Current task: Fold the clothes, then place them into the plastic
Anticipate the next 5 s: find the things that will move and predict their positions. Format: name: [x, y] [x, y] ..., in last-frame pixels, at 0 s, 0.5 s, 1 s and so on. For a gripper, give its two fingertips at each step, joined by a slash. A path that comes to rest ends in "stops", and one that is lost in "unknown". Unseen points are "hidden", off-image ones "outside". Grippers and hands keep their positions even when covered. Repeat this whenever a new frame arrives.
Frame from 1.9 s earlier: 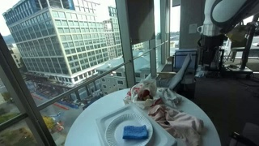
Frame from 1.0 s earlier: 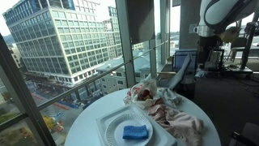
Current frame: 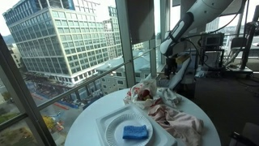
light grey cloth: [169, 97] [169, 97] [169, 97] [170, 98] [173, 96] [170, 82] [162, 72] [160, 80] [158, 94] [161, 110] [162, 117]
gripper: [174, 74]/[169, 79] [171, 87]/[166, 91] [171, 93]/[165, 97] [170, 96]/[167, 98] [174, 91]/[174, 92] [171, 73]/[171, 74] [164, 61]/[164, 62] [163, 64]/[163, 65] [159, 83]/[159, 83] [163, 101]/[163, 101] [165, 105]/[166, 107]

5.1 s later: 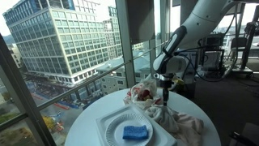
light grey cloth: [163, 117] [163, 117] [163, 117] [163, 117] [163, 117] [163, 117] [167, 117] [172, 117] [173, 118] [172, 120] [171, 122]
pale pink cloth: [179, 123] [179, 123] [179, 123] [179, 123] [179, 123] [180, 124] [179, 122] [177, 120] [176, 121] [174, 122] [172, 124]
gripper: [166, 104]/[166, 106] [172, 84]/[172, 89] [174, 81]/[174, 87] [176, 99]/[176, 103] [182, 113]/[183, 120] [183, 123]/[185, 130] [192, 122]/[192, 123] [189, 107]/[189, 107] [178, 109]/[178, 110] [175, 118]/[175, 118] [170, 116]/[170, 117]

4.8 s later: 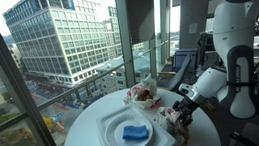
gripper: [175, 120]/[175, 120] [163, 115]/[163, 115] [161, 121]/[163, 127] [168, 114]/[175, 125] [174, 109]/[184, 119] [167, 103]/[179, 111] [167, 118]/[181, 124] [160, 119]/[174, 125] [164, 127]/[179, 132] [167, 128]/[175, 131] [172, 126]/[177, 129]

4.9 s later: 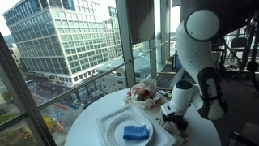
light grey cloth: [170, 122] [171, 112] [172, 101] [167, 88] [153, 78] [145, 80] [142, 85] [141, 91] [141, 93] stops
pale pink cloth: [172, 125] [174, 114] [176, 103] [172, 91] [159, 82] [150, 84] [146, 88] [145, 93] stops
gripper: [170, 127]/[176, 130] [178, 119]/[182, 122] [180, 103]/[183, 106] [172, 85]/[173, 89] [157, 75]/[158, 78] [148, 78]/[148, 81] [147, 83]/[147, 86] [145, 90]/[145, 93] [145, 94]/[146, 97] [142, 89]/[145, 96] [146, 86]/[150, 94]

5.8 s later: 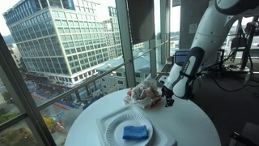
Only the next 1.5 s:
gripper: [162, 97]/[166, 107] [172, 97]/[176, 107] [176, 97]/[179, 108] [174, 89]/[176, 100]

